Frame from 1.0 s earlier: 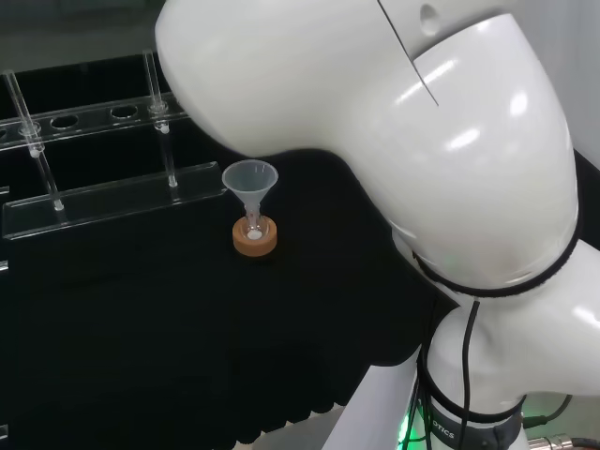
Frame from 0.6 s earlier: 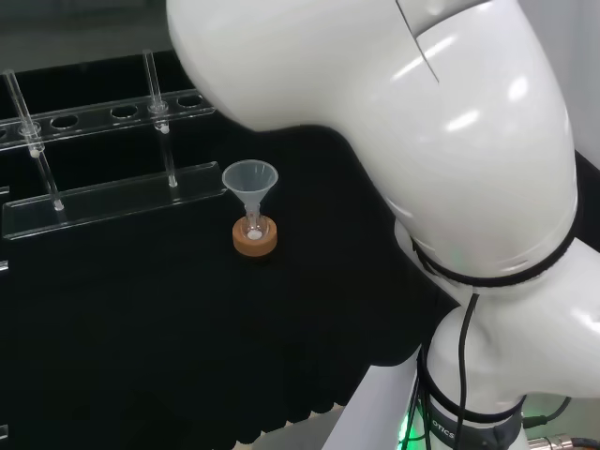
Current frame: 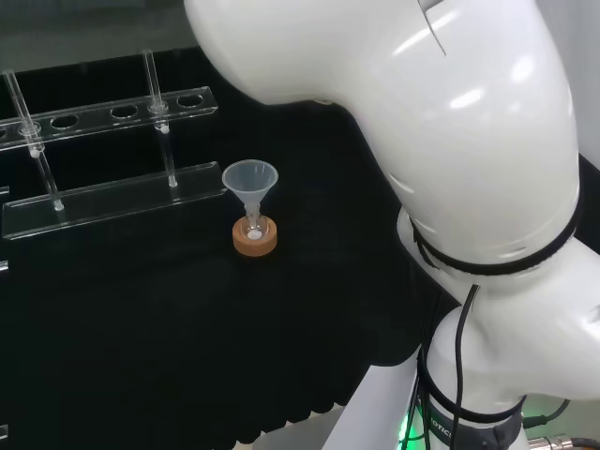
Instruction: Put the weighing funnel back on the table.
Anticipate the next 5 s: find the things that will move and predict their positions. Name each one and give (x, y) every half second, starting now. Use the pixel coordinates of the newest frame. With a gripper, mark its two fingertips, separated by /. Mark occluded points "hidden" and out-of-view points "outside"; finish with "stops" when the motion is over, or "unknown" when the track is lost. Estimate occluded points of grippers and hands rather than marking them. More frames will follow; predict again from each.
small clear weighing funnel: (316, 94) (314, 95) (325, 102) (314, 122) (304, 138) (298, 148) (294, 153) (293, 157) (292, 160) stops
robot gripper: (324, 100)/(322, 83) (323, 99)/(322, 82) (335, 108)/(333, 91) (323, 128)/(321, 111) (314, 144)/(312, 127) (308, 154)/(306, 137) (303, 159)/(301, 142) (302, 162)/(300, 145) (300, 166)/(298, 149) (299, 168)/(297, 149) (299, 171)/(297, 145)

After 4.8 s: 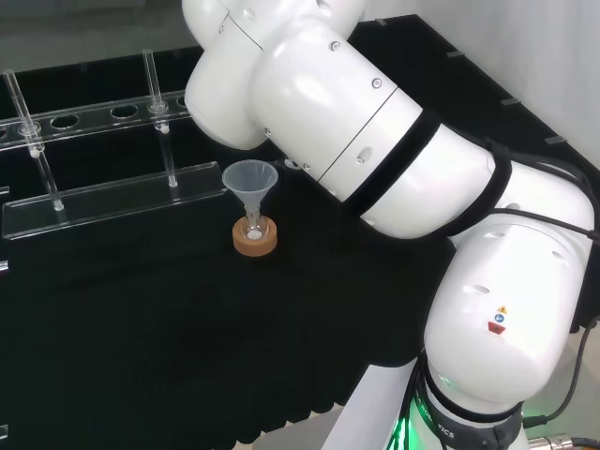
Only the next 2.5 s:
robot gripper: (299, 171)/(297, 148) (300, 172)/(296, 140) (302, 170)/(298, 138) (303, 168)/(300, 135) (311, 160)/(308, 127) (325, 148)/(322, 115)

